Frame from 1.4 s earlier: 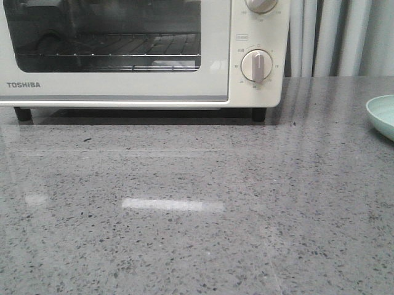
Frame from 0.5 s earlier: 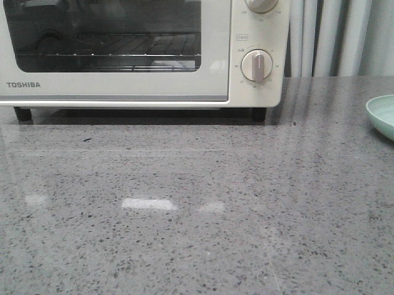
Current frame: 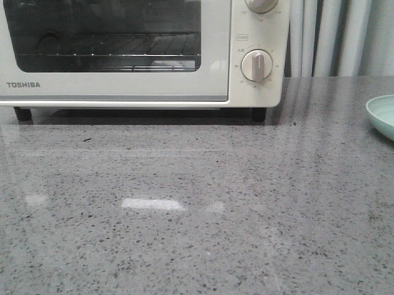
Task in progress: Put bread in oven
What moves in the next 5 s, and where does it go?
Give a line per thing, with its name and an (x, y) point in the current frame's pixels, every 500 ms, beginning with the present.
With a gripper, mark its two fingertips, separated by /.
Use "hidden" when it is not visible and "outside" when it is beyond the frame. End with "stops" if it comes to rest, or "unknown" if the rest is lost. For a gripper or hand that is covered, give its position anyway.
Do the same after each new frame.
toaster oven door with glass window: (114, 50) (114, 50) (114, 50) (114, 50) (114, 50) (114, 50) (114, 50) (114, 49) (114, 108) (113, 136) (113, 136)
wire oven rack: (118, 45) (118, 45) (118, 45) (118, 45) (118, 45) (118, 45) (118, 45) (117, 41) (115, 54) (114, 61) (114, 61)

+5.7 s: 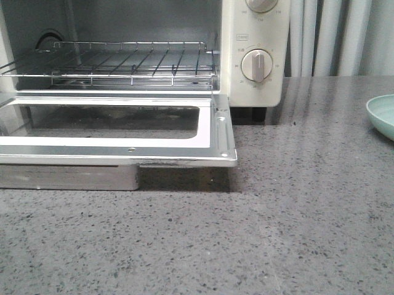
golden croissant: hidden (362, 7) (226, 48) (137, 28) (141, 31) (156, 43) stops
black robot gripper: outside outside (227, 31)/(190, 22) (138, 21)/(105, 12) (139, 29)/(98, 18) (132, 39)/(93, 22) (104, 42)/(68, 25) (70, 29)/(37, 12) outside outside outside

